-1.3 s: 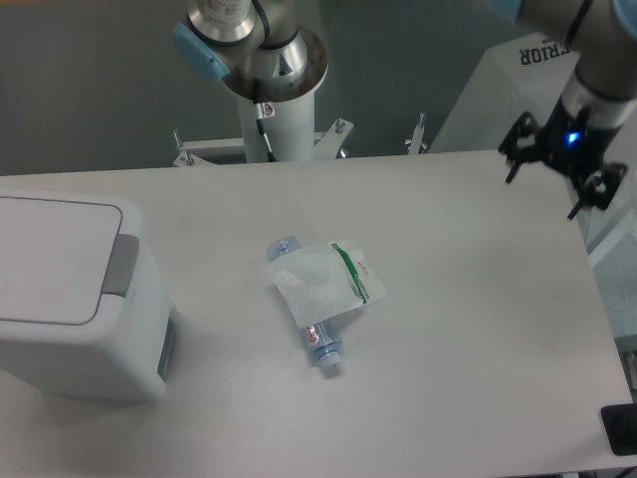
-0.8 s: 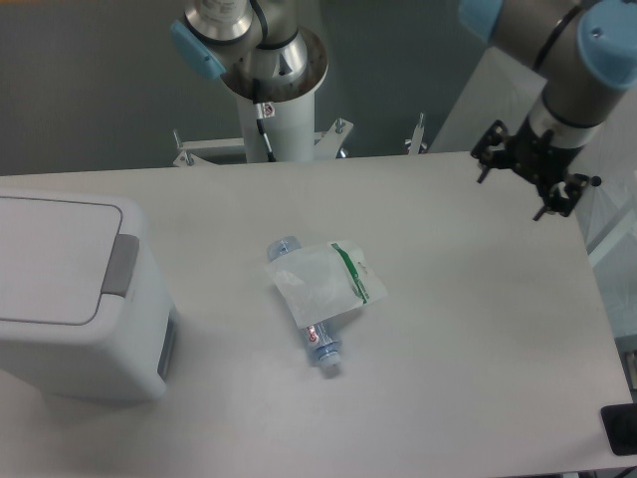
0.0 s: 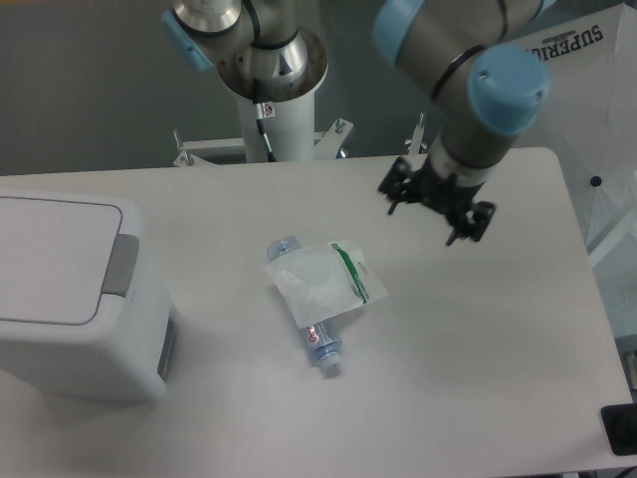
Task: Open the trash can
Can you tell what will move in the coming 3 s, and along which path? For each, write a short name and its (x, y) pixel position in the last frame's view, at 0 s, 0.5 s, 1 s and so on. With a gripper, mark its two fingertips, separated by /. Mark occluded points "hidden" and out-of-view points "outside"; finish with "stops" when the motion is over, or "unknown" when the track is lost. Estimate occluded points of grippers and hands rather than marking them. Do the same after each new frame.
gripper: (447, 240)/(392, 214) (376, 268)/(316, 241) (300, 277)/(231, 250) (218, 294)/(142, 269) (202, 296)/(130, 271) stops

